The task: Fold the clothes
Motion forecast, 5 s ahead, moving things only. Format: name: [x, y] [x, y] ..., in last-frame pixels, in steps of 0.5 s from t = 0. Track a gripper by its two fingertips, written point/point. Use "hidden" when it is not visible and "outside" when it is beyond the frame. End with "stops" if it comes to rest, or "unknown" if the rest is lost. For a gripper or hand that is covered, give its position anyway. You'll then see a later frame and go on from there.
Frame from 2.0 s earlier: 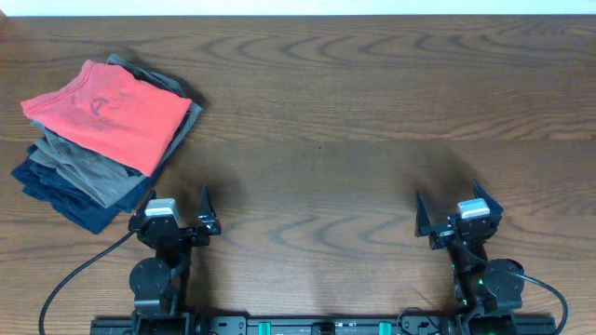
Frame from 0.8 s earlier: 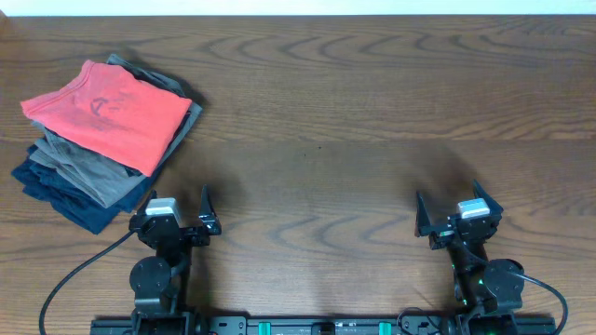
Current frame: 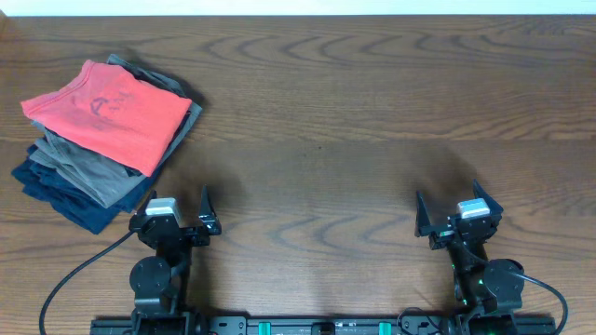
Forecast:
red T-shirt: [114, 114] [114, 114] [114, 114] [114, 114] [114, 114] [114, 114] [118, 112] [146, 78] [243, 82] [377, 126] [377, 152]
robot's left gripper: [156, 193]/[205, 188] [156, 193]/[205, 188] [157, 193]/[205, 188] [151, 188]/[200, 181] [140, 171]/[193, 162] [48, 158]/[86, 121] [62, 133]/[73, 119] [124, 37]/[125, 36] [365, 3]/[366, 3] [261, 41]/[284, 30] [226, 122]/[261, 109]
robot's right gripper: [418, 193]/[469, 182] [418, 193]/[469, 182] [418, 192]/[468, 184] [424, 190]/[474, 185] [422, 179]/[472, 176] [422, 179]/[471, 175] [422, 183]/[471, 179] [425, 178]/[476, 178] [467, 170]/[517, 190] [471, 168]/[522, 188] [452, 182]/[501, 197]

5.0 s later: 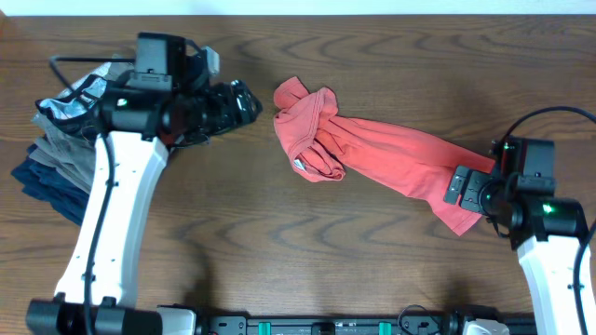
red T-shirt: [377, 152] [377, 152] [369, 152] [361, 152] [354, 152] [353, 152] [349, 156] [361, 157] [382, 177] [371, 182] [361, 187]
robot's left gripper: [226, 122]/[261, 109] [281, 166]/[317, 164] [271, 142]/[272, 142] [176, 120]/[218, 102] [202, 169]/[243, 156] [203, 169]/[244, 156] [203, 169]/[244, 156] [203, 168]/[244, 155] [205, 160]/[245, 147] [165, 148]/[205, 129] [65, 166]/[95, 130]
robot's right gripper: [452, 182]/[501, 197] [447, 184]/[495, 198] [446, 184]/[494, 198] [432, 182]/[477, 193] [381, 180]/[421, 176] [377, 182]/[404, 173] [393, 164]/[393, 164] [450, 152]/[450, 152] [434, 110]/[465, 119] [375, 136]/[404, 138] [366, 185]/[396, 184]

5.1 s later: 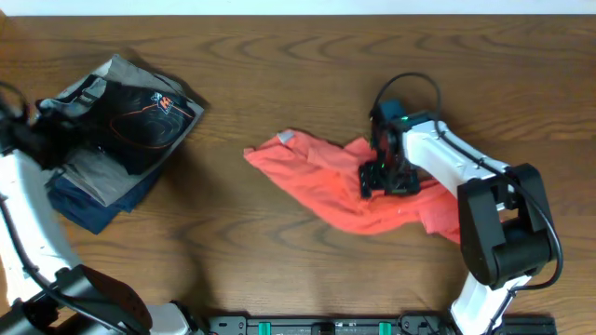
red T-shirt: [359, 188] [359, 219] [365, 232] [374, 233] [374, 233] [374, 233] [374, 233] [374, 233] [374, 233] [374, 233] [368, 220]
stack of black, grey and navy clothes: [108, 144] [109, 144] [111, 143] [147, 136] [321, 102] [477, 107] [527, 108] [550, 106] [557, 107] stops
robot's left gripper: [47, 175]/[73, 136] [38, 203]/[53, 163] [21, 192]/[30, 151] [52, 168]/[56, 136] [252, 86]/[269, 66] [306, 111]/[329, 95] [196, 150]/[224, 131] [190, 165]/[223, 148] [217, 173]/[255, 166] [265, 185]/[302, 190] [301, 193]/[333, 203]
robot's right gripper: [363, 202]/[393, 201] [335, 259]/[366, 252] [338, 220]/[373, 214] [378, 186]/[418, 187] [386, 180]/[428, 183] [398, 149]/[442, 152] [441, 138]/[452, 140] [526, 151]/[544, 163] [498, 148]/[517, 163] [485, 153]/[525, 175] [485, 154]/[525, 175]

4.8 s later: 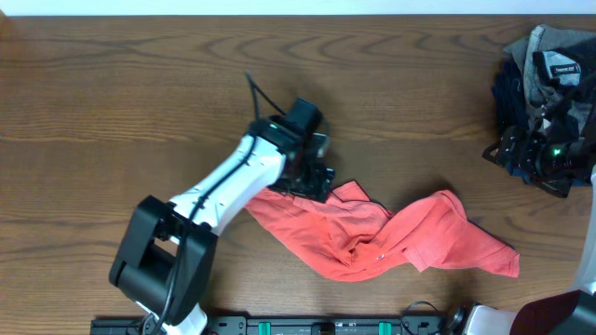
red T-shirt: [374, 233] [359, 201] [343, 169] [328, 138] [325, 135] [323, 133] [323, 133] [323, 133] [331, 133] [362, 135] [363, 136]
robot's left gripper: [297, 188]/[329, 197] [297, 195]/[330, 204] [308, 169]/[309, 169] [199, 75]/[222, 63] [196, 138]/[230, 122] [200, 152]/[234, 137] stops
robot's right gripper: [485, 154]/[525, 175] [485, 154]/[525, 175] [485, 154]/[525, 175] [485, 154]/[526, 176] [448, 159]/[490, 172] [351, 186]/[385, 182] [334, 191]/[368, 193] [342, 183]/[355, 186] [400, 157]/[400, 157] [472, 121]/[500, 133] [373, 166]/[402, 166]

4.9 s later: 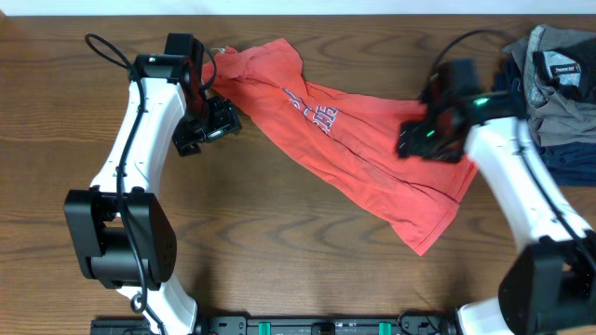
red T-shirt: [363, 136] [363, 136] [396, 174] [395, 173] [394, 168] [393, 164] [395, 160] [396, 158] [396, 158] [396, 153] [397, 152]
robot's left gripper: [201, 149]/[235, 134] [201, 149]/[235, 134] [201, 149]/[235, 134] [200, 149]/[235, 134] [201, 149]/[235, 134] [200, 149]/[235, 134] [201, 148]/[235, 133] [202, 139]/[236, 124] stops
robot's right gripper: [390, 154]/[421, 157] [346, 184]/[377, 178] [399, 225]/[438, 235] [350, 145]/[387, 142] [322, 131]/[356, 122] [337, 108]/[337, 108] [392, 55]/[422, 65] [298, 107]/[329, 97] [300, 107]/[308, 103] [314, 48]/[315, 48] [314, 80]/[351, 75]

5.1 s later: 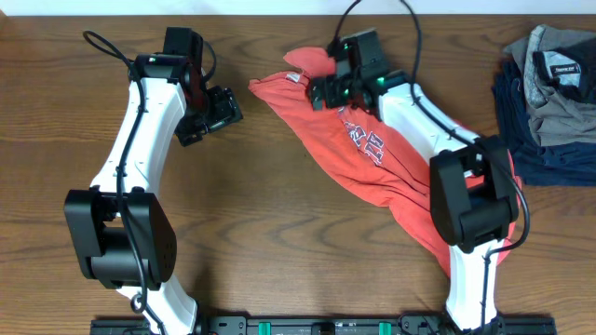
robot's left gripper: [202, 136]/[236, 120] [202, 138]/[236, 122] [202, 138]/[236, 122] [202, 138]/[236, 122] [202, 138]/[236, 122] [202, 138]/[236, 122] [202, 138]/[236, 122] [229, 133]/[266, 121] [251, 146]/[283, 140] [258, 147]/[283, 142] [259, 145]/[283, 141]
robot's right gripper: [307, 93]/[341, 86] [291, 92]/[321, 81] [295, 89]/[317, 80] [298, 87]/[315, 80] [308, 99]/[308, 99] [263, 154]/[263, 154] [270, 161]/[283, 153] [380, 124]/[398, 122] [390, 128]/[408, 128] stops

